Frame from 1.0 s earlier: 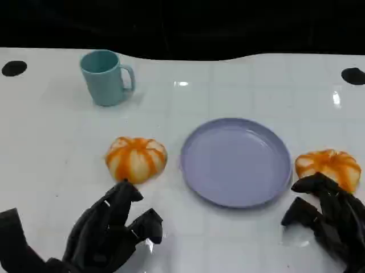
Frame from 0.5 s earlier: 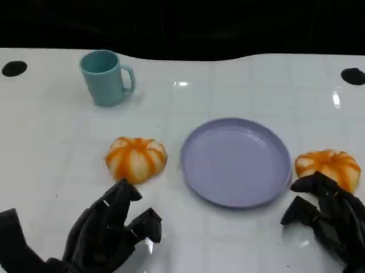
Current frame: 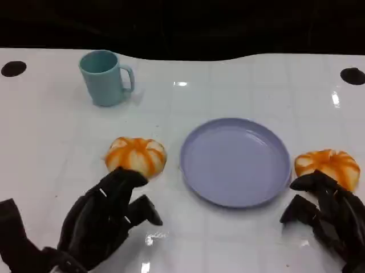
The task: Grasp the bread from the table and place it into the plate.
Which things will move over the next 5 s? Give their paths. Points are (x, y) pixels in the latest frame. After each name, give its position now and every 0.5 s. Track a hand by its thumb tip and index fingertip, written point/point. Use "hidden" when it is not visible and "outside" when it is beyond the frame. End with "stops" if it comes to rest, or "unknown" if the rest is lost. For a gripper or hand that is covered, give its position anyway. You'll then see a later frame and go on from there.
orange striped bread roll: (136, 160) (136, 160) (136, 160) (136, 160) (136, 160) (136, 159) (140, 157) (160, 148) (190, 134) (220, 121) (230, 132)
left black robot hand: (161, 224)/(147, 181) (156, 194)/(164, 147) (153, 194)/(163, 131) (146, 191)/(161, 129) (142, 184)/(156, 130) (141, 179)/(152, 136) (144, 175)/(153, 138) (161, 167)/(171, 131) (188, 155)/(200, 118) (214, 143)/(230, 104) (223, 152)/(240, 117)

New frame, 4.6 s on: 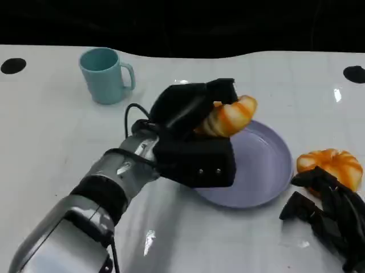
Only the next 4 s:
orange striped bread roll: (226, 118) (231, 136) (235, 153) (236, 170) (236, 176) stops
left black robot hand: (220, 141)/(236, 102) (223, 155)/(242, 121) (227, 164)/(246, 131) (230, 151)/(246, 107) (222, 149)/(225, 104) (207, 154)/(192, 116) (172, 206)/(151, 165) (155, 237)/(139, 192) (156, 240)/(139, 196)

